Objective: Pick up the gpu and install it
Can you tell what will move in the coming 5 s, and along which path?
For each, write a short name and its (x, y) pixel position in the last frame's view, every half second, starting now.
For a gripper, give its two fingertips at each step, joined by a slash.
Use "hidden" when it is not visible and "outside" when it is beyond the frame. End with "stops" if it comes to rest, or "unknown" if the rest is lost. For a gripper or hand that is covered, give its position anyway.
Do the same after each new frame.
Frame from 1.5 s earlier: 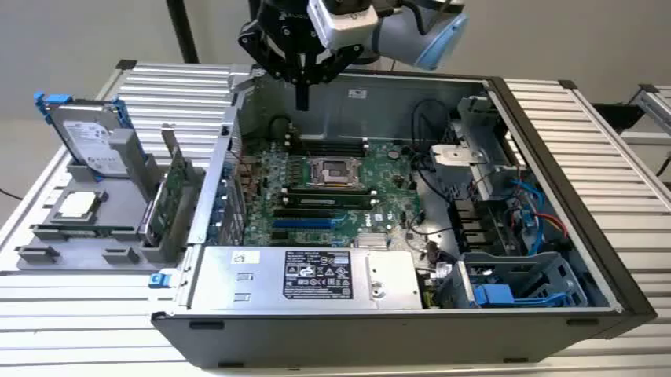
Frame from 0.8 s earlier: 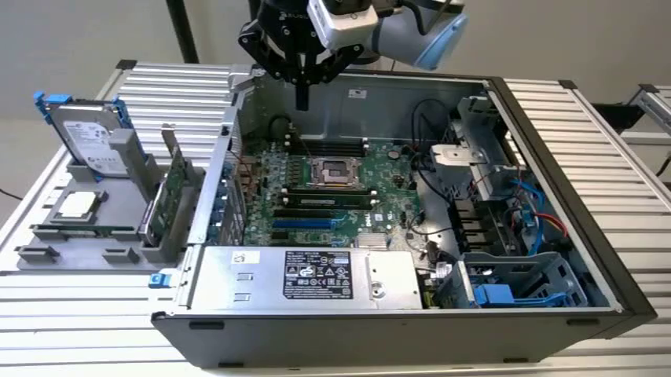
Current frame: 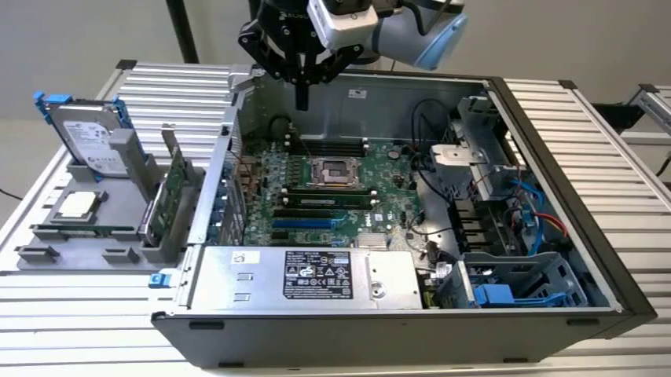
gripper: (302, 107)/(302, 107) (302, 107)/(302, 107) (301, 107)/(301, 107) (297, 107)/(297, 107) (292, 107)/(292, 107) (288, 107)/(288, 107) (283, 107)/(283, 107) (279, 106)/(279, 106) (274, 106)/(274, 106) (270, 106)/(270, 106) (266, 106)/(266, 106)

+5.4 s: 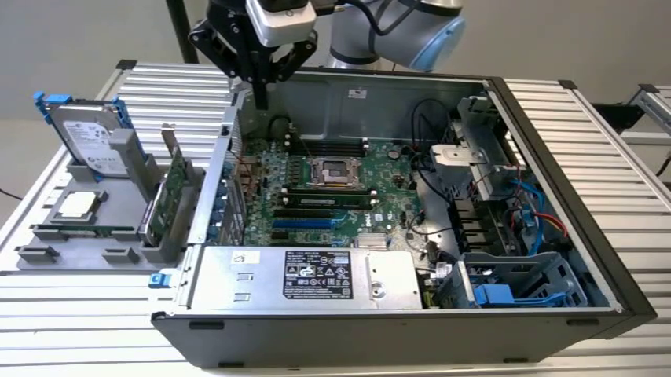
gripper: (262, 106)/(262, 106) (258, 106)/(258, 106) (253, 106)/(253, 106) (249, 106)/(249, 106) (245, 106)/(245, 106) (240, 105)/(240, 105) (236, 105)/(236, 105) (231, 105)/(231, 105) (226, 105)/(226, 105) (221, 105)/(221, 105) (216, 105)/(216, 105)

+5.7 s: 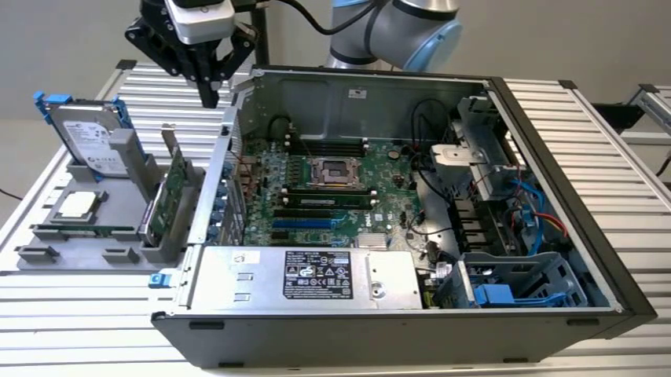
gripper: (210, 105)/(210, 105) (206, 105)/(206, 105) (202, 105)/(202, 105) (197, 104)/(197, 104) (191, 104)/(191, 104) (186, 104)/(186, 104) (182, 104)/(182, 104) (178, 104)/(178, 104) (172, 104)/(172, 104) (168, 104)/(168, 104) (163, 104)/(163, 104)

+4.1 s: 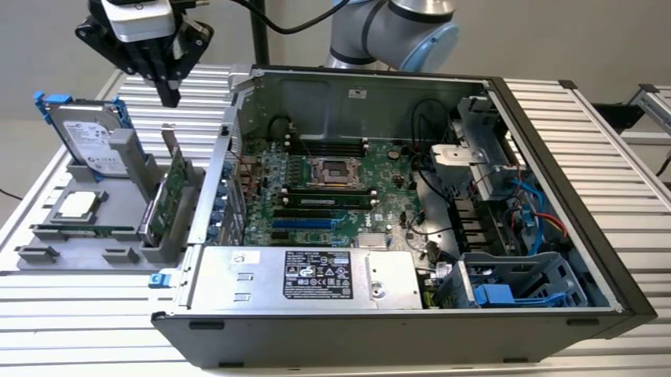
gripper: (171, 104)/(171, 104) (167, 104)/(167, 104) (162, 104)/(162, 104) (157, 104)/(157, 104) (153, 104)/(153, 104) (149, 103)/(149, 103) (145, 103)/(145, 103) (141, 103)/(141, 103) (138, 103)/(138, 103) stops

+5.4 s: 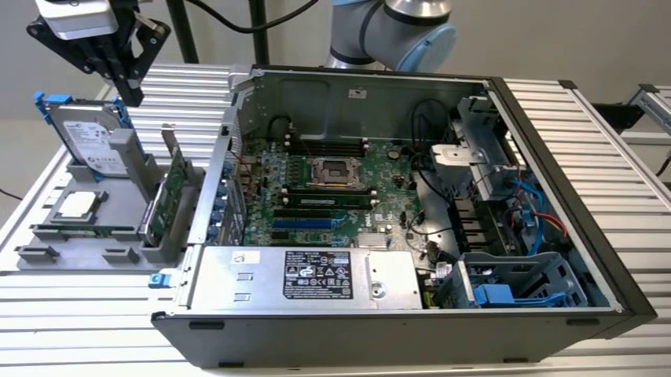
gripper: (133, 103)/(133, 103) (132, 103)/(132, 103) (130, 103)/(130, 103) (128, 103)/(128, 103) (128, 103)/(128, 103) (128, 103)/(128, 103) (128, 103)/(128, 103) (162, 96)/(84, 91) stops

